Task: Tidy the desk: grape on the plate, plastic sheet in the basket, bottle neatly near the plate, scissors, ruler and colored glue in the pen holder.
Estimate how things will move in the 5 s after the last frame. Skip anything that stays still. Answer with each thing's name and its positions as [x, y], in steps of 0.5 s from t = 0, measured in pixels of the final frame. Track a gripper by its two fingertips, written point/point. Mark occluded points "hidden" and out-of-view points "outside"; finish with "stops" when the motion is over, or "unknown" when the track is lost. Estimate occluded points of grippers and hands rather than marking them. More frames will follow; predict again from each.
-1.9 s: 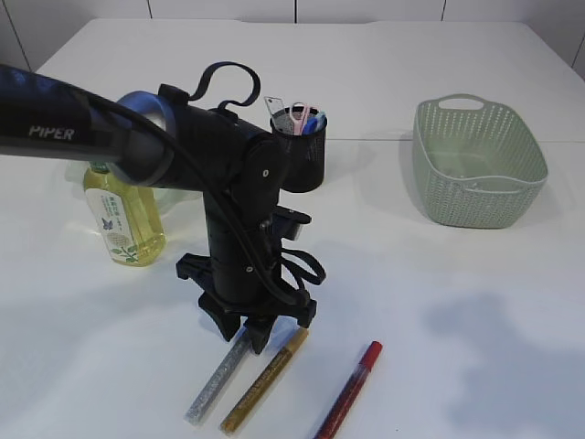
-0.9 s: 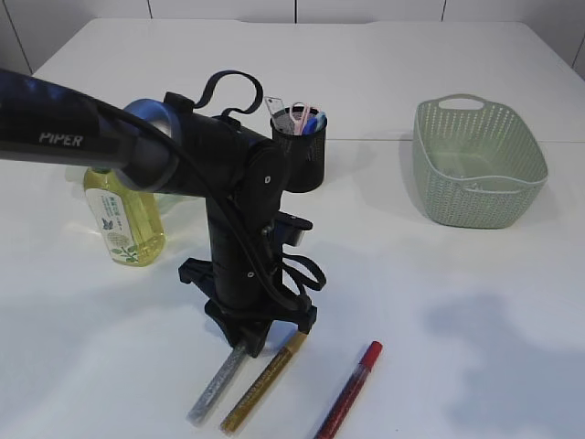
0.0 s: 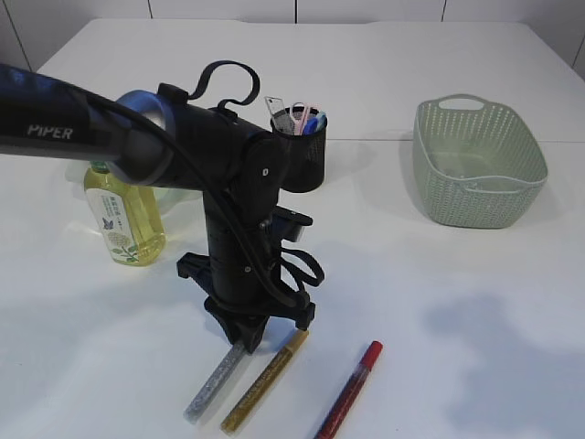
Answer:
silver glitter glue pen: [221, 372] [225, 349] [234, 297] [270, 173] [287, 83] [293, 27] [296, 26] [295, 51] [294, 65] [296, 100] [299, 145]
robot's left gripper: [241, 339]/[251, 344] [245, 313]/[255, 317] [246, 283]/[256, 287] [282, 138]/[293, 141] [282, 41]/[292, 43] outside [291, 7]/[300, 7] [292, 40]/[301, 40] [292, 44]/[302, 45] [291, 47]/[302, 48] [290, 48]/[304, 49]

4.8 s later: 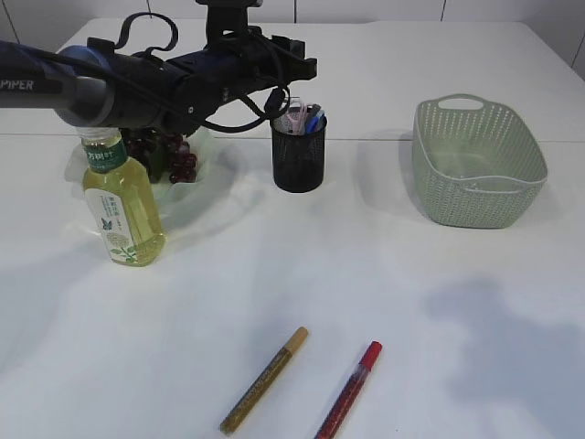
robot's left gripper: [290, 48]/[304, 49] [280, 58]/[295, 59] [259, 56]/[277, 58] [237, 180]/[257, 186] [269, 249]/[292, 259] [282, 325]/[304, 338] [281, 332]/[300, 345] [280, 329]/[304, 345] [276, 341]/[299, 357] [279, 346]/[302, 361] [279, 348]/[302, 363]

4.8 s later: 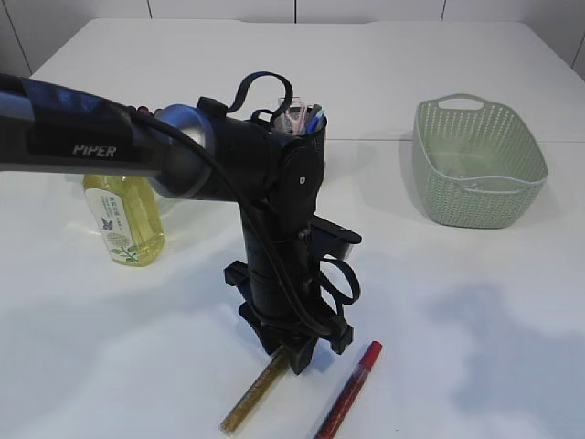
gold glitter glue pen: [265, 380] [265, 380] [265, 380] [265, 380] [263, 378] [261, 375] [264, 359] [265, 318] [265, 253] [293, 117] [293, 31]
robot's left gripper: [279, 349]/[301, 364] [282, 347]/[302, 361] [281, 350]/[300, 363] [280, 349]/[297, 361] [283, 349]/[292, 356] [283, 351]/[291, 357] [288, 331]/[296, 337] [283, 302]/[292, 308] [276, 217]/[286, 221] [302, 88]/[313, 91] outside

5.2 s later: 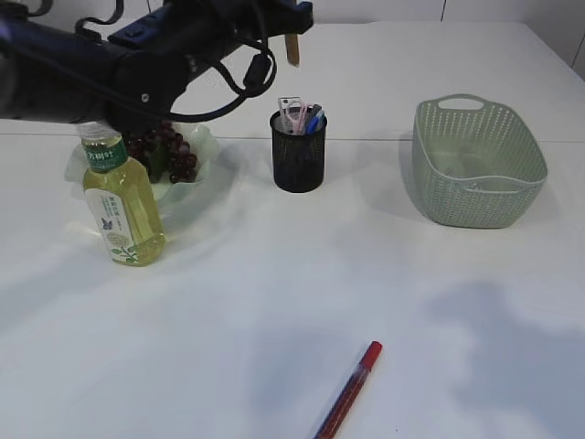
gold glitter glue pen: [289, 7] [290, 37] [286, 60] [286, 101] [286, 142] [286, 142] [286, 142] hidden hidden hidden hidden
robot's left gripper: outside [289, 13]/[298, 14] [286, 34]/[294, 36] [286, 37]/[295, 39] [281, 41]/[300, 45] [275, 22]/[294, 25] [263, 64]/[285, 69] [292, 207]/[317, 220] [337, 340]/[362, 358] [346, 367]/[371, 383] [348, 382]/[372, 397]

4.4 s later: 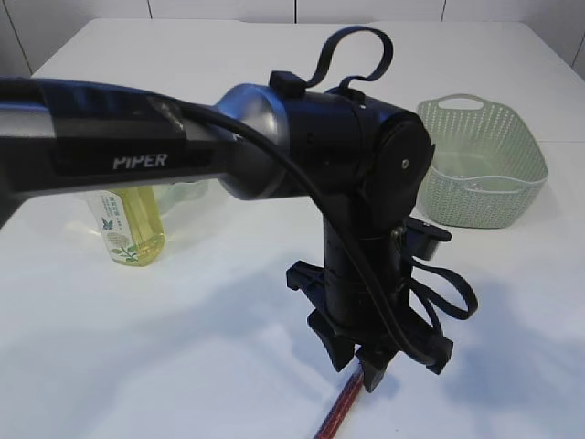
red glitter glue pen: [347, 394] [347, 395] [347, 395] [346, 396] [346, 398] [343, 373] [339, 331] [335, 288] [323, 186] [307, 37] [308, 9]
robot's left gripper: [348, 363]/[373, 379] [349, 379]/[374, 394] [345, 381]/[368, 396] [345, 383]/[368, 398] [348, 385]/[365, 396] [351, 385]/[358, 389] [337, 359]/[343, 364] [344, 294]/[350, 300] [312, 170]/[318, 173] [304, 20]/[310, 22] outside

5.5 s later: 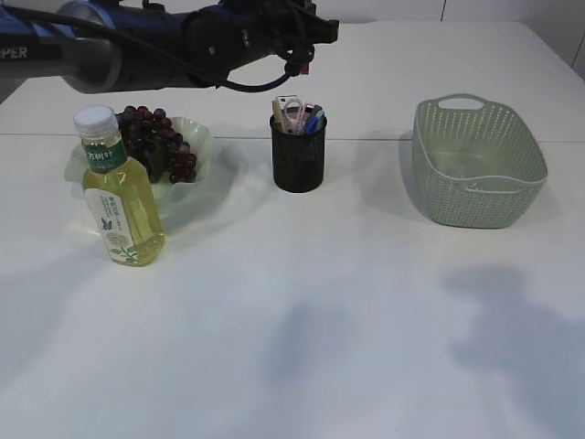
red glitter glue pen: [304, 22] [302, 30] [302, 31] [303, 38] [302, 52] [299, 103] [295, 136] [292, 146] stops
robot's left gripper: [307, 10]/[312, 11] [304, 17]/[309, 18] [304, 18]/[309, 19] [304, 26]/[310, 27] [304, 28]/[311, 29] [303, 34]/[313, 35] [301, 34]/[314, 35] [299, 39]/[313, 41] [230, 59]/[247, 63] [118, 58]/[144, 65] [33, 9]/[64, 13]

